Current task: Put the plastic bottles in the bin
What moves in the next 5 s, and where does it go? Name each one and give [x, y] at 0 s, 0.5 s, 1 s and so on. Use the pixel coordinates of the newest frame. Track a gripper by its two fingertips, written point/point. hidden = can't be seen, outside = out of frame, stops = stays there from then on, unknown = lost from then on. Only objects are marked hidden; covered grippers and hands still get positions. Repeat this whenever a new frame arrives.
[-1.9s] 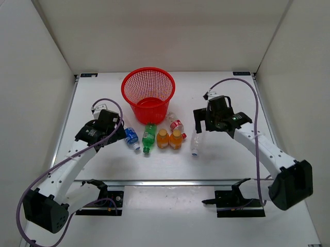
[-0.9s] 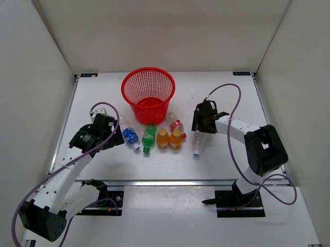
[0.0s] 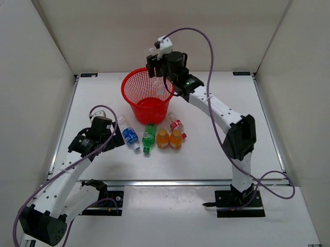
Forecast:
clear unlabeled bottle: [157, 72] [146, 90] [141, 97] [143, 95] [144, 94] [144, 94] [144, 94] [141, 97] stops
blue-label bottle: [129, 134] [129, 134] [129, 134] [123, 132] [118, 91] [139, 81] [145, 93] [146, 93] [146, 93] [146, 93] [147, 95]
red-label bottle: [176, 125] [176, 125] [176, 125] [176, 125] [176, 125] [176, 125] [176, 125] [178, 123] [189, 105] [160, 75] [155, 85]
robot's left gripper: [104, 147]/[121, 141] [108, 145]/[124, 138] [115, 140]/[130, 131] [121, 136]/[129, 130] [110, 97]/[121, 89] [135, 79]/[149, 74] [121, 85]/[139, 79] [108, 147]/[125, 140] [109, 148]/[125, 141] [112, 147]/[128, 141] [118, 145]/[134, 141]
robot's right gripper: [148, 65]/[159, 60] [144, 74]/[160, 65] [213, 95]/[234, 95] [226, 119]/[245, 124] [215, 129]/[233, 132] [202, 131]/[219, 131] [182, 120]/[198, 116] [172, 124]/[185, 121] [184, 113]/[194, 110] [154, 74]/[165, 68] [153, 84]/[169, 74]

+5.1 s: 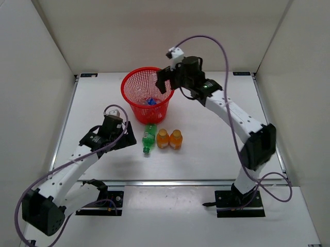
green bottle: [149, 137] [149, 137] [148, 138] [133, 114] [144, 100] [158, 92] [163, 92] stops
orange juice bottle: [176, 139] [176, 139] [176, 139] [176, 139] [176, 139] [176, 139] [181, 138] [189, 100] [156, 85] [156, 94] [156, 95]
robot's left gripper: [119, 145]/[135, 140] [134, 136]/[150, 133] [142, 138]/[153, 137] [128, 120]/[139, 118] [137, 82]/[150, 80] [137, 82]/[155, 81] [117, 122]/[135, 119] [116, 135]/[133, 132] [124, 149]/[140, 150] [138, 152]/[153, 159] [154, 139]/[168, 146]
robot's right gripper: [157, 84]/[173, 75] [201, 113]/[220, 112] [205, 123]/[223, 124] [184, 141]/[198, 131] [179, 148]/[191, 136] [173, 147]/[183, 136] [171, 145]/[178, 137] [181, 105]/[192, 99] [145, 84]/[159, 74] [166, 85]/[183, 77] [209, 106]/[229, 106]

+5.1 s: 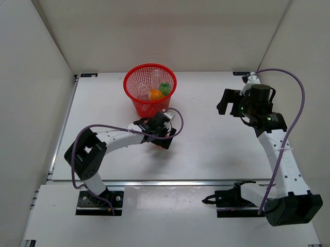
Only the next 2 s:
orange juice bottle: [163, 139] [168, 119] [164, 93] [139, 86] [136, 89]
robot's left gripper: [154, 138]/[168, 145] [160, 134]/[171, 140] [148, 69]/[163, 71] [131, 77]/[148, 77] [105, 113]/[123, 110]
robot's right gripper: [217, 106]/[237, 107] [221, 113]/[241, 115] [228, 120]/[249, 124] [229, 124]/[249, 128] [228, 130]/[248, 134]

